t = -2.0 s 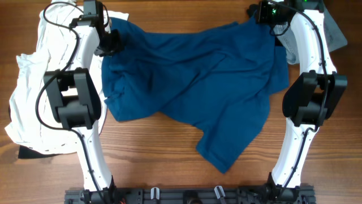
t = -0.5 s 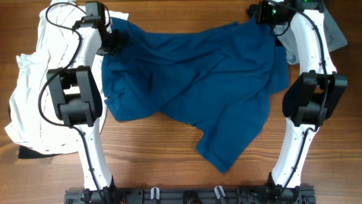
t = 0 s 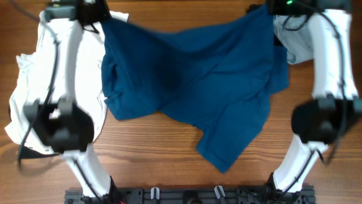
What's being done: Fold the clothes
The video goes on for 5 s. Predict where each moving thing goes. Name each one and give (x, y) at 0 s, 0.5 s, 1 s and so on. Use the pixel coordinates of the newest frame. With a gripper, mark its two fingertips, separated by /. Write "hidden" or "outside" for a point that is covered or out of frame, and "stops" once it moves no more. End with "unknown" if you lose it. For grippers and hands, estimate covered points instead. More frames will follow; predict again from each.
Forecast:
blue T-shirt: (199, 78) (213, 103) (226, 128) (189, 102) (184, 77) (184, 74) (187, 81) (190, 86) (191, 88) stops
robot's left gripper: (101, 8)/(101, 8) outside outside outside outside (63, 9)/(64, 9) (71, 45)/(71, 45) (77, 68)/(91, 63) (57, 63)/(80, 51) (87, 102)/(106, 90) (113, 147)/(125, 133)
robot's right gripper: (271, 0)/(271, 0) outside outside outside outside (259, 2)/(259, 2) (270, 31)/(270, 31) (259, 48)/(273, 51) (281, 44)/(301, 49) (260, 93)/(279, 101) (251, 106)/(267, 114)

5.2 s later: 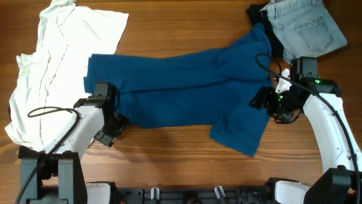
blue T-shirt: (191, 88) (191, 88) (191, 88) (191, 88) (191, 88) (191, 88) (191, 88) (191, 88) (189, 85) (198, 94) (206, 104)
robot's left gripper: (112, 142)/(122, 128) (101, 133)/(106, 120) (105, 138)/(110, 128) (106, 132)/(110, 124) (107, 124)/(107, 124) (107, 124)/(107, 124) (107, 124)/(107, 124) (107, 124)/(107, 124) (100, 119)/(101, 118) (92, 123)/(92, 123) (97, 115)/(98, 115)
robot's right gripper: (251, 104)/(267, 112) (251, 100)/(268, 109) (251, 98)/(269, 107) (251, 101)/(268, 110) (243, 115)/(257, 122) (248, 144)/(262, 156) (244, 149)/(257, 160) (245, 151)/(246, 151) (265, 118)/(265, 118) (306, 112)/(306, 113) (288, 88)/(289, 89)

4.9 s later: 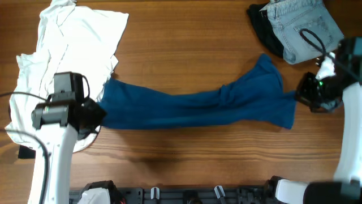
blue T-shirt: (206, 104) (204, 105) (203, 105) (202, 106) (202, 106) (202, 106) (200, 105) (200, 104) (211, 104) (216, 103) (219, 103)
robot's left gripper: (96, 120)/(96, 120) (105, 111)/(107, 110) (94, 107)/(117, 94) (98, 107)/(122, 99) (99, 105)/(124, 99) (105, 104)/(127, 99) (110, 105)/(110, 105) (112, 89)/(112, 89) (162, 91)/(163, 91) (182, 93)/(188, 93) (163, 98)/(190, 100)
robot's right gripper: (296, 96)/(296, 96) (256, 82)/(257, 82) (255, 73)/(274, 80) (253, 70)/(276, 77) (253, 70)/(276, 76) (253, 69)/(276, 76) (253, 69)/(276, 77) (252, 72)/(275, 81) stops

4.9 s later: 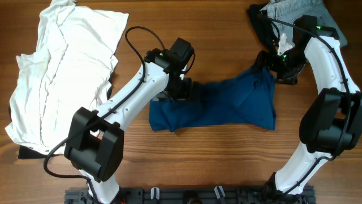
blue T-shirt: (219, 103) (219, 103) (219, 103) (219, 103) (219, 103) (219, 103) (219, 103) (219, 104) (219, 105) (231, 95) (219, 94)
robot's left gripper: (168, 98)/(195, 99) (165, 103)/(187, 102) (181, 105)/(181, 105) (196, 114)/(213, 119) (166, 92)/(192, 92) (169, 112)/(169, 112) (203, 114)/(203, 114) (166, 74)/(169, 73) (141, 72)/(145, 71) (101, 69)/(105, 66) (90, 70)/(94, 67)
robot's right gripper: (252, 72)/(274, 81) (252, 72)/(274, 81) (252, 72)/(274, 81) (252, 72)/(274, 81) (252, 71)/(274, 80) (252, 71)/(274, 80) (252, 71)/(274, 80) (251, 84)/(274, 87) (254, 91)/(255, 91) (280, 62)/(281, 62) (211, 76)/(214, 76)

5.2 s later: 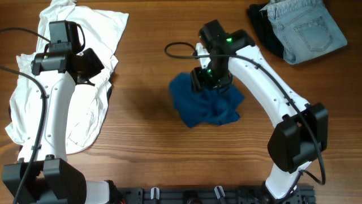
blue T-shirt: (206, 99) (206, 102) (204, 102) (235, 75) (233, 79) (226, 86) (224, 88) (224, 86) (233, 78) (241, 78) (276, 47)
robot's right gripper: (194, 90)/(209, 87) (201, 90)/(219, 88) (216, 105)/(217, 105) (245, 73)/(255, 75) (216, 68)/(235, 61) (206, 91)/(226, 78) (205, 91)/(226, 78) (197, 94)/(218, 80) (203, 88)/(219, 78) (224, 75)/(226, 75) (275, 9)/(278, 9)

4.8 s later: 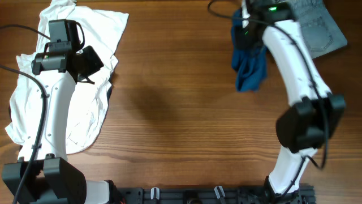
blue T-shirt: (249, 53) (318, 37) (308, 41) (303, 33) (297, 24) (298, 23) (298, 23) (299, 23) (301, 23) stops
robot's left gripper: (88, 67)/(94, 64) (88, 66)/(93, 63) (88, 66)/(93, 63) (88, 66)/(93, 63) (88, 63)/(93, 60) (88, 63)/(93, 60) (85, 63)/(97, 57) (79, 68)/(104, 53) stops
robot's right gripper: (246, 40)/(248, 40) (342, 10)/(345, 12) (332, 22)/(333, 25) (347, 24)/(347, 28) outside/(311, 11) outside (293, 8)/(314, 18) outside/(325, 4) (273, 5)/(304, 8) (269, 18)/(305, 12) (253, 62)/(289, 43)

